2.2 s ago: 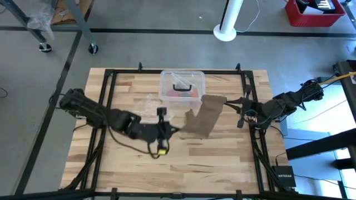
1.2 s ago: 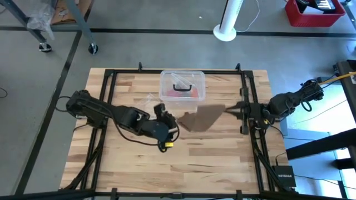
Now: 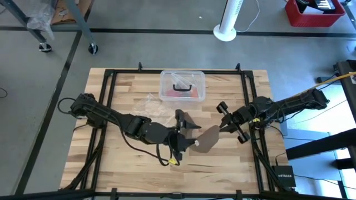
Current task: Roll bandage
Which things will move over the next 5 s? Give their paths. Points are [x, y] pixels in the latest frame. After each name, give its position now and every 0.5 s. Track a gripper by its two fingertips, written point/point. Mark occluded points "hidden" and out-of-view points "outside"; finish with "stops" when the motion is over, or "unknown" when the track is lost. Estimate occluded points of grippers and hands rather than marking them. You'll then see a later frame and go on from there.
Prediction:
brown elastic bandage: [201, 137] [201, 138] [201, 139] [200, 136] [198, 133] [191, 127] [188, 128] stops
robot's left gripper: [202, 128]/[201, 139] [204, 133]/[203, 140] [207, 132]/[204, 140] [208, 136]/[206, 141] [206, 127]/[206, 129] [195, 102]/[196, 104] [191, 102]/[192, 104] [190, 105]/[190, 107] [190, 104]/[190, 106] [189, 109]/[189, 111] [187, 112]/[187, 114]
robot's right gripper: [217, 131]/[217, 131] [213, 131]/[213, 131] [210, 131]/[210, 130] [210, 131]/[210, 131] [213, 126]/[210, 120] [218, 114]/[216, 104] [197, 118]/[196, 110] [191, 116]/[192, 108] [192, 118]/[192, 110] stops

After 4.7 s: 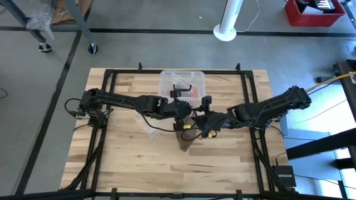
brown elastic bandage: [187, 129] [187, 130] [187, 131] [187, 131] [187, 130] [197, 124] [202, 121] [210, 117] [220, 110] [226, 93] [233, 84]
robot's left gripper: [188, 110]/[188, 112] [187, 113]/[187, 115] [183, 114]/[183, 117] [183, 115]/[183, 117] [186, 109]/[187, 116] [184, 92]/[186, 100] [196, 103]/[199, 111] [206, 110]/[206, 118] [208, 127]/[207, 132] [201, 111]/[201, 117] [198, 96]/[199, 104]
robot's right gripper: [191, 116]/[191, 108] [191, 118]/[191, 110] [187, 118]/[187, 113] [187, 116]/[187, 115] [195, 111]/[195, 110] [218, 98]/[218, 98] [227, 100]/[227, 100] [227, 105]/[227, 105] [244, 92]/[244, 92] [253, 73]/[253, 73] [273, 61]/[273, 61]

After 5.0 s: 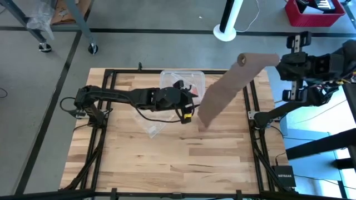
brown elastic bandage: [233, 84] [233, 96] [221, 108] [221, 109] [221, 109] [215, 119] [201, 126] [197, 121] [203, 118] [208, 128] [210, 137]
robot's left gripper: [198, 96]/[199, 104] [201, 99]/[201, 109] [208, 100]/[209, 109] [213, 97]/[215, 105] [220, 109]/[220, 111] [212, 149]/[212, 149] [196, 133]/[196, 133] [195, 94]/[195, 94] [198, 86]/[198, 87] [186, 85]/[187, 93] [174, 87]/[176, 94]
robot's right gripper: [273, 61]/[273, 61] [253, 72]/[253, 72] [233, 83]/[233, 83] [235, 86]/[235, 86] [235, 86]/[235, 86] [229, 89]/[229, 89] [222, 104]/[222, 104] [222, 124]/[222, 124] [231, 143]/[231, 143] stops

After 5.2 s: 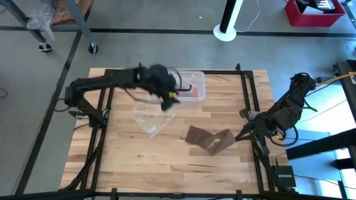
brown elastic bandage: [210, 141] [210, 130] [210, 121] [210, 119] [209, 119] [208, 121] [214, 107] [220, 96] [222, 98] [221, 110] [219, 121]
robot's left gripper: [179, 96]/[180, 103] [207, 126]/[208, 134] [217, 121]/[219, 130] [209, 115]/[209, 115] [187, 97]/[187, 97] [199, 117]/[199, 120] [190, 112]/[191, 122] [198, 108]/[200, 118] [207, 101]/[209, 111] [212, 114]/[212, 119] [203, 160]/[203, 160]
robot's right gripper: [233, 141]/[233, 141] [228, 122]/[228, 122] [225, 117]/[225, 117] [229, 122]/[229, 122] [232, 131]/[232, 131] [231, 122]/[231, 122] [241, 103]/[241, 103] [259, 76]/[259, 76] [252, 82]/[252, 82] [251, 83]/[251, 83] [243, 88]/[243, 88]

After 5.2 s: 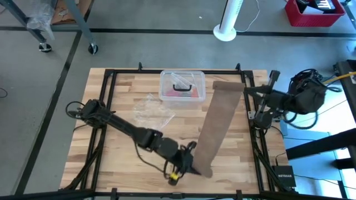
brown elastic bandage: [218, 126] [206, 131] [201, 126] [208, 128] [207, 140] [207, 140] [208, 132] [206, 127] [206, 127] [208, 135] [213, 127]
robot's left gripper: [200, 175]/[200, 175] [200, 161]/[200, 162] [201, 83]/[201, 83] [201, 85]/[201, 85] [198, 112]/[199, 116] [192, 110]/[194, 116] [204, 107]/[202, 112] [189, 91]/[192, 97] [200, 96]/[200, 102] [179, 82]/[184, 88] [199, 109]/[199, 119]
robot's right gripper: [241, 89]/[241, 89] [225, 116]/[225, 116] [218, 148]/[218, 148] [231, 162]/[231, 162] [232, 164]/[232, 164] [230, 156]/[230, 156] [229, 152]/[229, 152] [228, 151]/[228, 151] [228, 151]/[228, 151] [226, 146]/[226, 146] [234, 125]/[234, 125]

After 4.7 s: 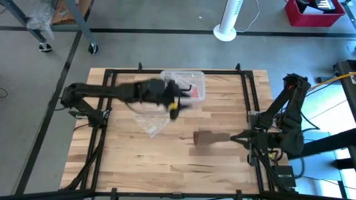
brown elastic bandage: [209, 138] [214, 125] [216, 120] [215, 116] [212, 114] [209, 126] [207, 135] [206, 144] [201, 123] [198, 118] [194, 122]
robot's left gripper: [190, 95]/[192, 104] [202, 113]/[202, 123] [199, 115]/[200, 125] [206, 118]/[207, 128] [209, 129]/[209, 129] [204, 164]/[204, 164] [201, 163]/[201, 163] [207, 134]/[207, 134] [205, 101]/[205, 101] [203, 87]/[205, 94] [194, 93]/[198, 99]
robot's right gripper: [228, 138]/[228, 138] [236, 122]/[236, 122] [238, 116]/[238, 116] [240, 114]/[240, 114] [233, 108]/[233, 108] [227, 95]/[227, 95] [218, 115]/[218, 115] [212, 129]/[212, 129] [213, 144]/[213, 144] [211, 144]/[211, 144] [209, 147]/[209, 147]

